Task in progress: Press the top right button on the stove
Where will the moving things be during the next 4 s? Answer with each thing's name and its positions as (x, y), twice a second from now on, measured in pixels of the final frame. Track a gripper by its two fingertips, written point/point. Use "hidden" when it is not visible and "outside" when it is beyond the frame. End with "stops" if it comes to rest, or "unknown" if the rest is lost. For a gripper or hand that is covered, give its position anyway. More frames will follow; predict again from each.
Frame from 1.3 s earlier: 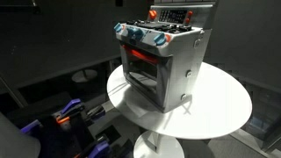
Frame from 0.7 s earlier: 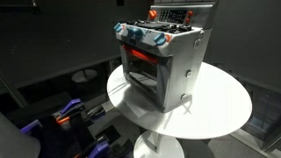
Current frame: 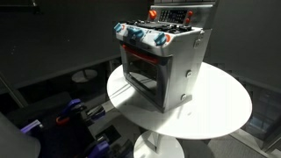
black robot gripper: outside outside (177, 4)/(194, 1) (187, 8)/(204, 4) (189, 12)/(206, 8) (190, 14)/(207, 10) (185, 10)/(202, 6) outside outside

